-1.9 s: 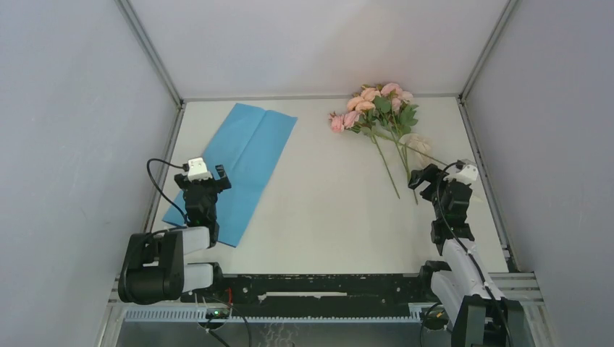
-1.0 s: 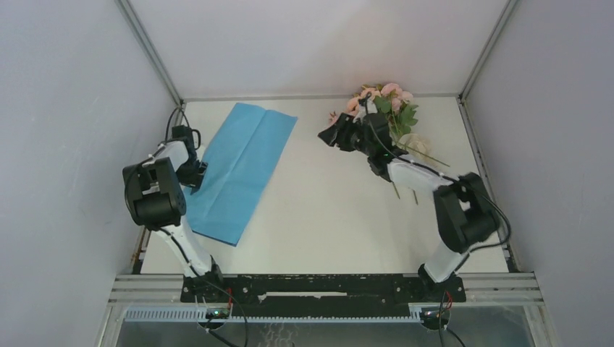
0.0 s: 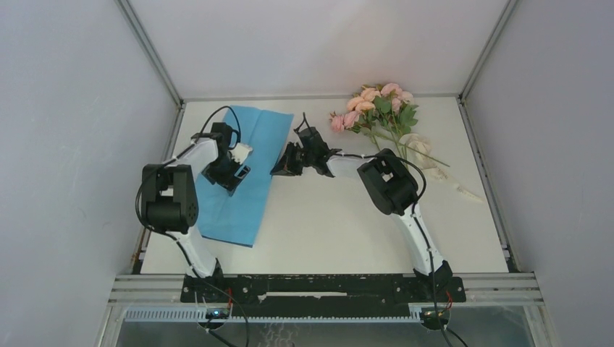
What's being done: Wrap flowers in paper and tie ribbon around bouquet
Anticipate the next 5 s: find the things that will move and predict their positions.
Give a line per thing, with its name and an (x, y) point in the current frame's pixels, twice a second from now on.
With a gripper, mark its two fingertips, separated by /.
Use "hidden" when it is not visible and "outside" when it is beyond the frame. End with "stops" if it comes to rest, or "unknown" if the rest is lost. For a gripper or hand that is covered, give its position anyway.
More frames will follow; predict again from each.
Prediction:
blue wrapping paper: (240, 174) (237, 172) (234, 170) (230, 168) (226, 166) (223, 166) (219, 165) (216, 163) (212, 162) (211, 162) (208, 159)
robot's left gripper: (216, 184)/(232, 195) (240, 168)/(258, 185) (249, 167)/(269, 181) (255, 178)/(255, 178) (243, 168)/(243, 168) (230, 148)/(238, 153) (242, 165)/(260, 180) (241, 166)/(251, 176) (239, 167)/(239, 167) (234, 163)/(249, 179) (228, 158)/(238, 179)
robot's right gripper: (271, 174)/(271, 174) (267, 166)/(267, 166) (264, 162)/(264, 162) (265, 161)/(265, 161) (280, 154)/(284, 157) (278, 153)/(290, 162) (290, 163)/(303, 170) (294, 163)/(307, 170) (295, 160)/(308, 166) (299, 166)/(313, 172) (304, 170)/(318, 175)

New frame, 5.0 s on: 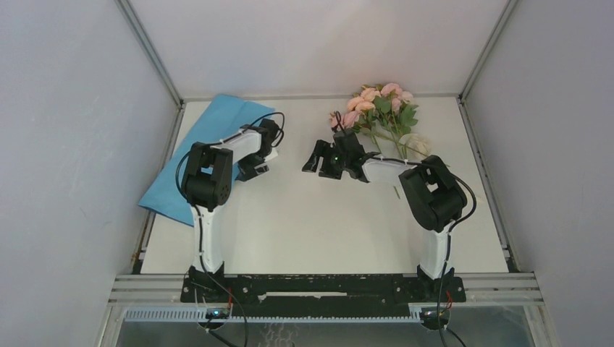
blue wrapping paper: (207, 159) (199, 153) (200, 152) (253, 153) (290, 163) (291, 175) (291, 175) (291, 175) (287, 178) (281, 182) (279, 183)
robot's left gripper: (226, 158)/(236, 178) (211, 155)/(217, 164) (216, 159)/(216, 159) (269, 142)/(269, 142) (287, 169)/(287, 169) (292, 173)/(292, 173) (292, 175)/(292, 175) (293, 175)/(293, 175) (291, 173)/(294, 177) (280, 142)/(296, 155) (289, 151)/(289, 151)
robot's right gripper: (304, 169)/(319, 174) (307, 167)/(322, 171) (309, 168)/(324, 172) (335, 147)/(351, 150) (340, 136)/(354, 146) (331, 135)/(343, 145) (325, 125)/(337, 136) (323, 121)/(334, 131) (326, 133)/(326, 133) (309, 132)/(309, 132) (314, 133)/(314, 133)

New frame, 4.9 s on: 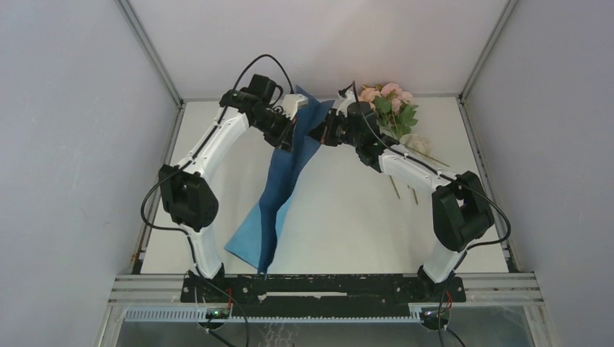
blue wrapping paper: (277, 185) (283, 176) (282, 171) (276, 180) (275, 188) (281, 191) (284, 195) (285, 194) (287, 195) stops
pink flower stem: (380, 136) (380, 136) (380, 136) (380, 136) (380, 136) (380, 136) (381, 134) (387, 122) (370, 114) (308, 126) (287, 150)
robot's left gripper: (292, 151)/(293, 151) (227, 127)/(227, 127) (229, 117)/(229, 117) (240, 123)/(240, 123) (250, 139)/(250, 139) (254, 137)/(254, 137) (256, 145)/(256, 145) (258, 147)/(258, 147) (250, 144)/(268, 149) (209, 116)/(234, 123) (202, 148)/(226, 156)
robot's right gripper: (309, 134)/(309, 134) (372, 124)/(372, 124) (369, 146)/(369, 146) (396, 137)/(407, 140) (404, 137)/(411, 134) (406, 146)/(409, 144) (403, 149)/(406, 147) (405, 145)/(405, 145) (421, 128)/(421, 128) (309, 149)/(309, 149) (311, 159)/(322, 158)

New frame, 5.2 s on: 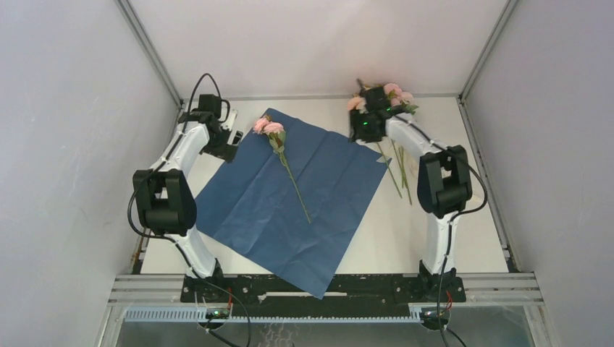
pink flower stem: (283, 162) (283, 162) (283, 162) (283, 162) (283, 162) (283, 162) (283, 162) (283, 162) (283, 162) (284, 162) (297, 160)
peach flower stem: (376, 139) (376, 139) (380, 136) (372, 168) (369, 177) (371, 176) (347, 163) (289, 153) (274, 176) (276, 177) (289, 177)
robot's left gripper: (203, 153)/(228, 161) (196, 168)/(220, 175) (206, 179)/(226, 188) (213, 177)/(232, 185) (210, 173)/(231, 180) (211, 174)/(231, 181) (212, 173)/(232, 180) (203, 174)/(224, 181) (205, 177)/(225, 184) (242, 147)/(252, 148) (267, 146)/(277, 149)
robot's right gripper: (349, 142)/(363, 142) (369, 143)/(378, 143) (381, 140)/(381, 140) (353, 100)/(353, 100) (348, 141)/(362, 142) (365, 160)/(366, 160) (368, 126)/(368, 126) (274, 142)/(274, 142) (327, 131)/(336, 131) (383, 132)/(390, 132) (385, 137)/(392, 136)

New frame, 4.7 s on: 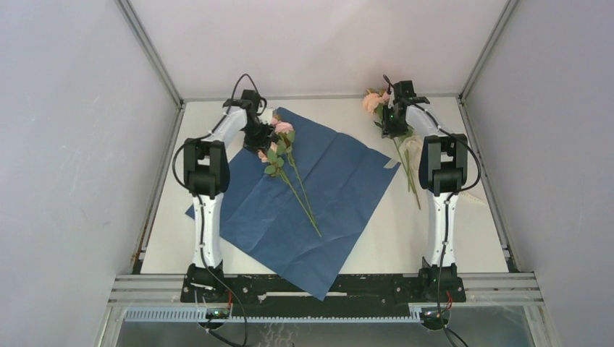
peach flower stem: (396, 143) (396, 144) (396, 144) (406, 107) (360, 124) (309, 160) (319, 161) stops
pink flower stem: (401, 134) (401, 134) (401, 136) (402, 141) (403, 144) (403, 144) (403, 144) (400, 144) (397, 144) (419, 106) (417, 83)
robot's left gripper: (259, 155)/(269, 157) (266, 145)/(278, 149) (253, 122)/(268, 128) (222, 129)/(240, 135) (216, 147)/(234, 153) (215, 156)/(234, 163) (216, 156)/(235, 162) (219, 156)/(237, 163) stops
robot's right gripper: (384, 137)/(391, 137) (391, 129)/(399, 129) (391, 142)/(394, 141) (402, 125)/(402, 125) (345, 106)/(345, 106) (303, 157)/(311, 157) (390, 113)/(395, 113) (395, 129)/(399, 129) (394, 130)/(394, 130) (414, 98)/(414, 98) (444, 55)/(444, 55)

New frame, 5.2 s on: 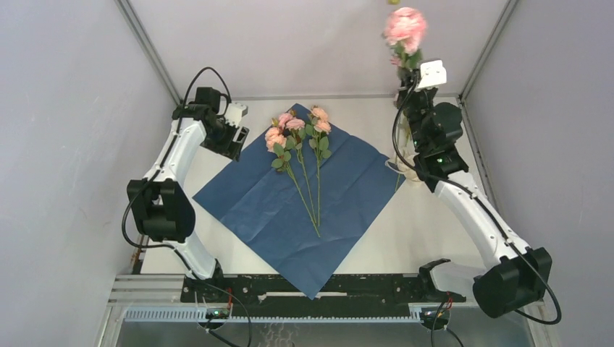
pink flower stem: (406, 86) (306, 124) (304, 157) (304, 171) stops
pale pink flower stem: (407, 134) (407, 134) (407, 134) (407, 134) (402, 134) (453, 88) (378, 93) (329, 114) (307, 148) (296, 164) (296, 164)
cream ribbon: (413, 167) (413, 168) (413, 168) (413, 168) (413, 167) (444, 160) (432, 163) (425, 164) stops
robot's left gripper: (220, 152)/(238, 160) (219, 153)/(237, 161) (218, 160)/(236, 167) (219, 161)/(237, 169) (218, 159)/(236, 166) (217, 159)/(235, 167) (217, 159)/(235, 167) (216, 158)/(234, 166) (216, 163)/(234, 171) (216, 164)/(234, 172) (217, 171)/(235, 181)
robot's right gripper: (407, 68)/(407, 68) (303, 102)/(303, 102) (308, 132)/(327, 131) (419, 121)/(434, 127) (403, 135)/(404, 135) (452, 92)/(452, 92) (408, 59)/(408, 59) (311, 121)/(311, 121) (298, 159)/(304, 158) (308, 177)/(316, 164) (335, 278)/(323, 262)

